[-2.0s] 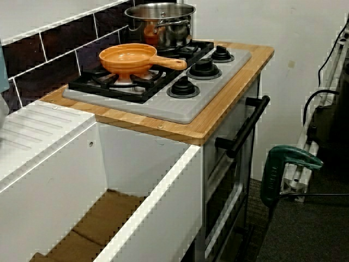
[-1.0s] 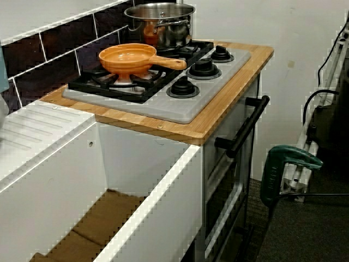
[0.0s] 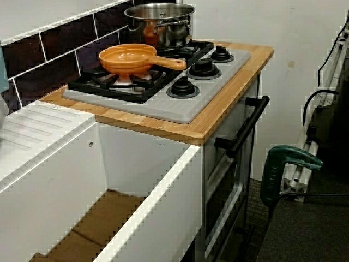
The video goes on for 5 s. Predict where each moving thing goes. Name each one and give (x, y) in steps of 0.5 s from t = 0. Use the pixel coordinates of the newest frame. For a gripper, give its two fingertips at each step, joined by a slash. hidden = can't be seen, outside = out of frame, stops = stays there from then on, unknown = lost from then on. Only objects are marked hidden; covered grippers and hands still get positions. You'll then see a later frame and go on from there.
orange frying pan: (136, 60) (136, 60) (136, 60) (136, 60) (136, 60) (136, 60) (136, 60) (138, 50) (141, 34) (145, 18) (148, 0)
black robot gripper: outside outside (159, 45)/(179, 38) (160, 52)/(180, 44) (163, 63)/(182, 53) (165, 72)/(184, 61) (166, 72)/(180, 62) (168, 62)/(181, 54) (173, 47)/(184, 40) (177, 31)/(187, 24) (181, 10)/(189, 5)

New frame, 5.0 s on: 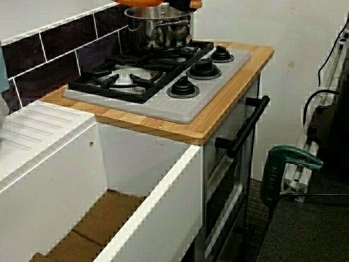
orange frying pan: (148, 0) hidden hidden hidden hidden hidden hidden hidden hidden (138, 0) (131, 2)
black robot gripper: (181, 10)/(189, 5) outside outside outside outside outside outside outside outside (172, 10)/(180, 7) (162, 16)/(172, 14)

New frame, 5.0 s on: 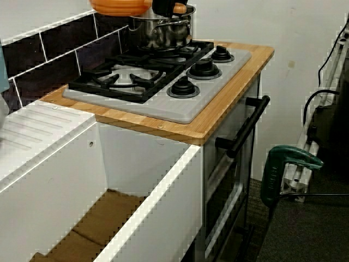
orange frying pan: (131, 2) (141, 1) hidden hidden hidden hidden hidden hidden hidden hidden hidden
black robot gripper: (162, 16)/(172, 14) (170, 13)/(180, 10) outside outside outside outside outside outside outside outside outside

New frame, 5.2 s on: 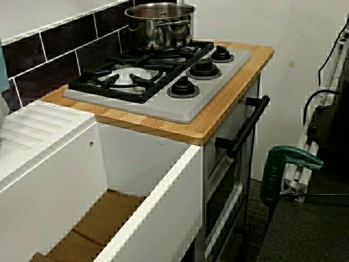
orange frying pan: hidden hidden hidden hidden (124, 12) (129, 38) (133, 50) (138, 57) (141, 62) stops
black robot gripper: outside outside outside outside (154, 24)/(166, 20) (159, 51)/(170, 45) (163, 62)/(175, 55) (167, 69)/(179, 61) (170, 73)/(184, 64) (170, 73)/(189, 64) (168, 52)/(188, 44)

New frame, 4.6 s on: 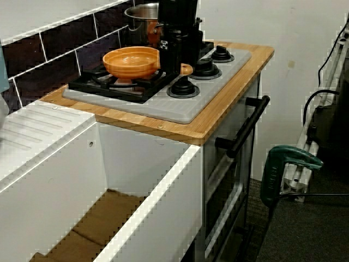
stainless steel pot: (160, 26) (160, 26) (160, 26) (160, 26) (160, 26) (160, 26) (160, 26) (160, 26) (162, 27) (169, 28) (176, 29)
black robot gripper: (170, 73)/(190, 64) (168, 47)/(187, 39) (166, 21)/(184, 14) (159, 12)/(177, 5) (150, 13)/(168, 6) (145, 18)/(162, 11) (142, 25)/(158, 18) (139, 32)/(154, 25) (141, 36)/(154, 29) (149, 37)/(159, 30) (158, 38)/(164, 31)

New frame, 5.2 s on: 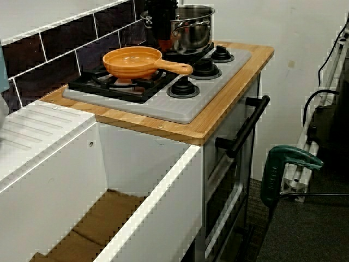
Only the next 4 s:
black robot gripper: (161, 39)/(166, 32) (159, 34)/(169, 26) (157, 28)/(171, 20) (152, 24)/(168, 15) (145, 19)/(161, 10) (138, 19)/(156, 10) (129, 28)/(147, 19) (118, 50)/(135, 39) (114, 68)/(131, 56)

